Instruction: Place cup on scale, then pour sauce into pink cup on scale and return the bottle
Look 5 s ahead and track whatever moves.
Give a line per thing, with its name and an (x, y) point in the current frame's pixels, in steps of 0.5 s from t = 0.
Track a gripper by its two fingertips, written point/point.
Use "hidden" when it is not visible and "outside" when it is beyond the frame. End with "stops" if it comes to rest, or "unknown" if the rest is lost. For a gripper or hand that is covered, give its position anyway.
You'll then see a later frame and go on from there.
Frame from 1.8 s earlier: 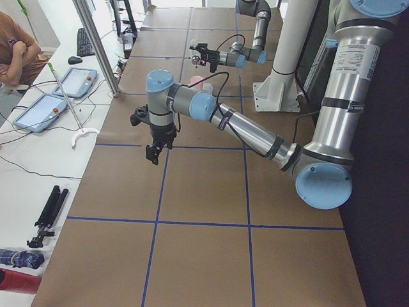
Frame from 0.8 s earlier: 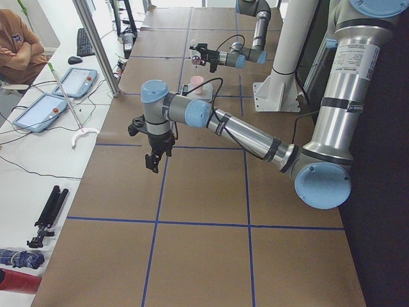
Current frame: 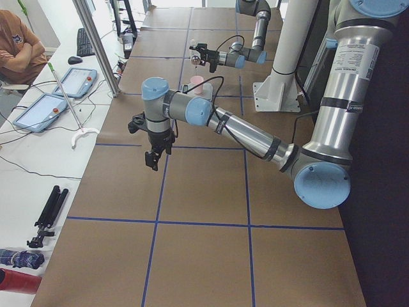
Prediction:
clear glass sauce bottle: (195, 58) (195, 58) (195, 58) (195, 58) (195, 57) (195, 56) (194, 51) (192, 46) (190, 41) (188, 37) (190, 37)
robot's left gripper: (156, 170)/(169, 155) (156, 169)/(169, 155) (156, 169)/(168, 154) (155, 168)/(168, 154) (155, 168)/(168, 153) (155, 167)/(168, 152) (156, 169)/(169, 154) (163, 180)/(175, 164) (162, 195)/(174, 177) (158, 207)/(171, 189) (157, 207)/(170, 188)
robot's right gripper: (192, 59)/(192, 51) (192, 59)/(192, 51) (192, 59)/(192, 51) (192, 60)/(192, 51) (192, 60)/(192, 51) (192, 61)/(192, 51) (192, 61)/(191, 50) (191, 55)/(190, 45) (187, 50)/(187, 41) (187, 43)/(187, 36) (188, 42)/(189, 37)

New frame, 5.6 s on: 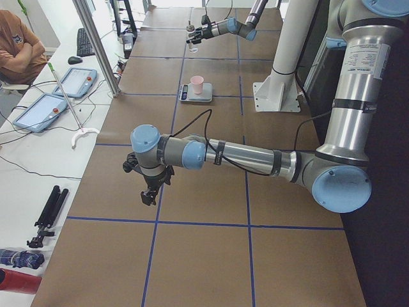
clear glass sauce bottle: (191, 38) (192, 42) (192, 44) (192, 44) (193, 46) stops
robot's right gripper: (190, 44)/(191, 39) (190, 48)/(191, 43) (190, 50)/(191, 45) (190, 51)/(191, 45) (191, 51)/(192, 46) (191, 52)/(192, 46) (192, 53)/(193, 45) (192, 52)/(194, 45) (198, 53)/(199, 45) (204, 50)/(204, 42) (211, 41)/(211, 33)

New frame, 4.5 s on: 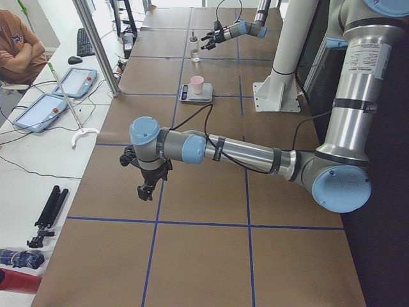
robot's left gripper: (151, 198)/(165, 181) (150, 197)/(165, 179) (151, 193)/(165, 175) (151, 191)/(165, 173) (151, 190)/(165, 173) (151, 191)/(165, 173) (152, 194)/(166, 176) (159, 203)/(171, 184) (164, 223)/(176, 203) (166, 232)/(179, 211) (166, 233)/(179, 211)
robot's right gripper: (204, 50)/(204, 42) (211, 41)/(210, 34) (213, 29)/(212, 22) (206, 15)/(206, 7) (204, 6)/outside (207, 1)/outside outside outside (216, 1)/outside stops

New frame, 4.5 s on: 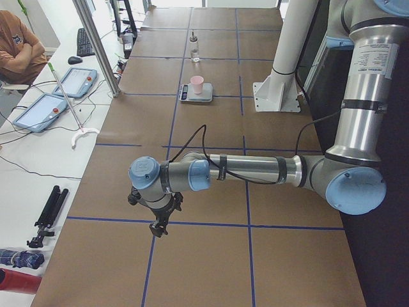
robot's left gripper: (166, 232)/(179, 211) (166, 233)/(179, 211) (164, 231)/(177, 210) (163, 230)/(174, 208) (162, 227)/(169, 204) (156, 225)/(164, 202) (157, 221)/(165, 198) (168, 223)/(175, 199) stops
robot's right gripper: (216, 2)/outside (215, 3)/outside (211, 4)/outside stops

